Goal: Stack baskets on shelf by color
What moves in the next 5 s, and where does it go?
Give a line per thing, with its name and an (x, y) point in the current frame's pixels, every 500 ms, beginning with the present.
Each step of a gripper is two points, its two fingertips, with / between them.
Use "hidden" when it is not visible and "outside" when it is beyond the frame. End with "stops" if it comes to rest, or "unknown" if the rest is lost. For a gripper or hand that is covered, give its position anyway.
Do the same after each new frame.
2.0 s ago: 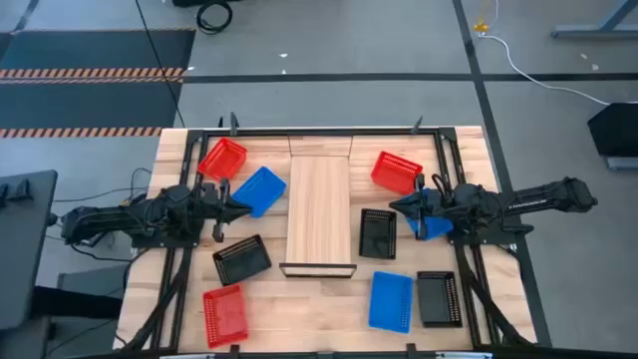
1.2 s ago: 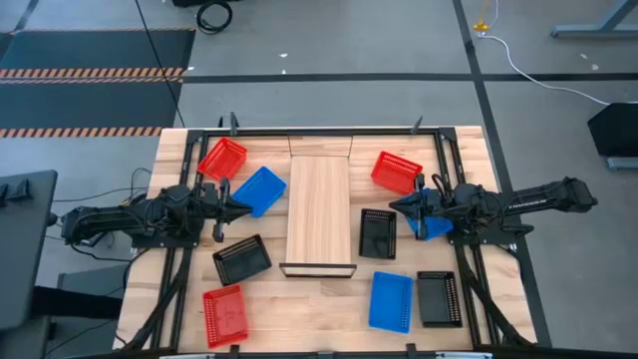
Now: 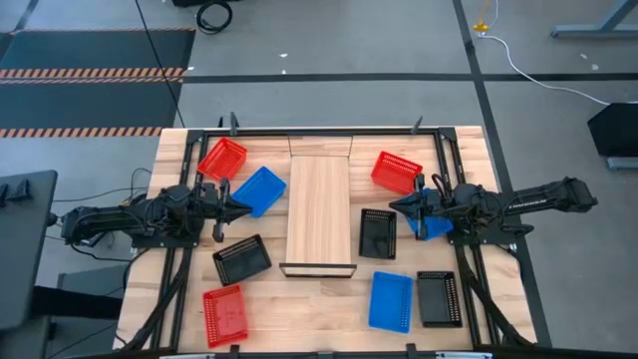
robot's left gripper: (253, 209)/(253, 211) (253, 210)/(253, 211) (253, 210)/(253, 211) (253, 209)/(253, 211) (253, 209)/(253, 211) (253, 206)/(253, 208) (244, 189)/(244, 196) (232, 165)/(234, 176) (258, 162)/(262, 173) (275, 161)/(279, 173) (275, 173)/(279, 184)
robot's right gripper: (388, 205)/(388, 203) (388, 205)/(388, 203) (388, 205)/(388, 203) (388, 205)/(388, 203) (388, 205)/(388, 203) (389, 197)/(389, 195) (394, 190)/(394, 189) (392, 187)/(393, 184) (398, 176)/(401, 167) (397, 201)/(400, 193) (384, 214)/(385, 206)

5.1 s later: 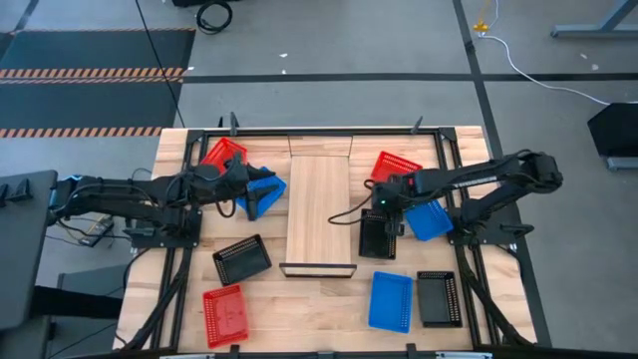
black plastic basket: (378, 233) (379, 232) (376, 226) (366, 216) (348, 204) (334, 217) (336, 220) (337, 223) (336, 222) (331, 215) (328, 214)
robot's right gripper: (385, 214)/(385, 206) (382, 213)/(383, 206) (383, 210)/(383, 209) (369, 191)/(370, 189) (363, 188)/(364, 185) (345, 201)/(345, 199) (354, 196)/(352, 189) (360, 225)/(356, 219) (364, 225)/(360, 219) (357, 224)/(353, 219) (355, 225)/(351, 220)

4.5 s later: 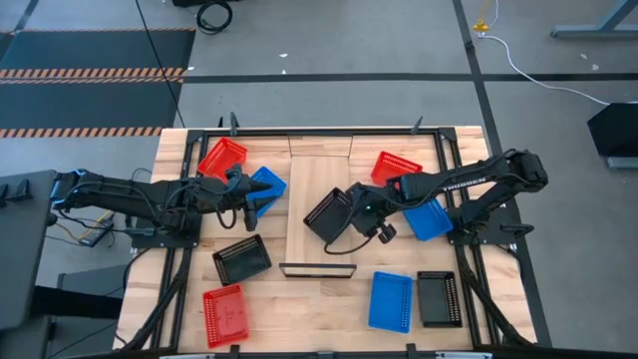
black plastic basket: (331, 215) (328, 214) (325, 212) (321, 211) stops
blue plastic basket: (259, 191) (259, 191) (259, 191) (259, 191) (259, 191) (259, 191) (259, 191) (259, 191) (259, 191) (256, 185) (273, 169)
robot's left gripper: (273, 187)/(276, 197) (273, 187)/(276, 197) (273, 187)/(276, 197) (273, 187)/(276, 198) (273, 187)/(276, 197) (273, 188)/(276, 198) (268, 185)/(273, 194) (266, 190)/(274, 200) (264, 197)/(272, 208) (264, 199)/(264, 199) (280, 185)/(280, 185)
robot's right gripper: (357, 224)/(353, 219) (355, 225)/(351, 220) (345, 225)/(343, 221) (333, 224)/(333, 223) (330, 223)/(330, 222) (327, 226)/(328, 220) (324, 222)/(324, 214) (336, 193)/(337, 183) (360, 176)/(362, 167) (363, 179)/(365, 169) (366, 180)/(368, 171)

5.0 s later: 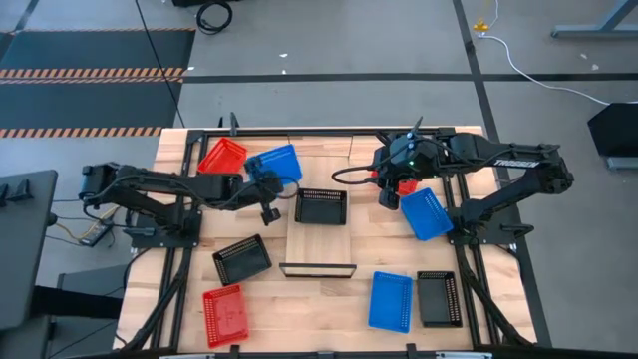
blue plastic basket: (273, 169) (283, 184) (292, 200) (302, 216) (308, 231) (311, 247) (312, 254) stops
robot's left gripper: (280, 185)/(280, 185) (291, 175)/(291, 176) (299, 209)/(299, 210) (302, 234)/(302, 235) (309, 248)/(309, 249) (309, 252)/(309, 257) (304, 247)/(304, 255) (279, 214)/(280, 220) (274, 192)/(275, 195) (286, 194)/(286, 198) (273, 192)/(274, 196)
robot's right gripper: (366, 180)/(368, 171) (366, 180)/(367, 171) (367, 180)/(369, 171) (368, 181)/(369, 171) (370, 182)/(372, 173) (370, 182)/(372, 173) (370, 183)/(372, 174) (378, 183)/(381, 174) (385, 180)/(387, 173) (390, 183)/(395, 173) (385, 189)/(390, 178)

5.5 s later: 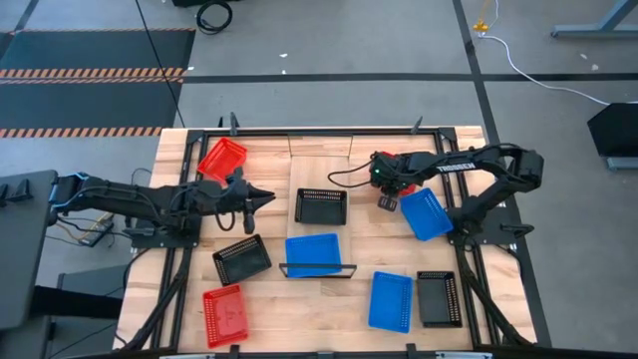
red plastic basket: (395, 174) (383, 169) (357, 170) (338, 167) (327, 165) stops
robot's right gripper: (386, 189)/(386, 187) (372, 185)/(372, 184) (348, 189)/(348, 189) (332, 182)/(332, 182) (320, 183)/(320, 183) (317, 182)/(317, 178) (318, 181)/(318, 176) (337, 214)/(336, 208) (334, 235)/(332, 229) (333, 252)/(330, 247) (332, 251)/(329, 246)

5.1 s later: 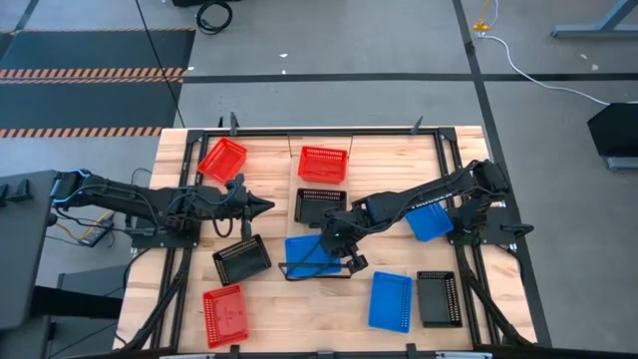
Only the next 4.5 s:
robot's left gripper: (274, 204)/(275, 205) (274, 204)/(275, 205) (274, 204)/(275, 205) (274, 204)/(275, 206) (273, 220)/(273, 221) (275, 247)/(275, 248) (285, 249)/(285, 250) (289, 250)/(289, 250) (293, 246)/(293, 247) (292, 243)/(292, 244)
robot's right gripper: (332, 250)/(329, 245) (336, 251)/(334, 245) (339, 250)/(338, 245) (342, 250)/(339, 244) (346, 237)/(344, 231) (358, 212)/(357, 205) stops

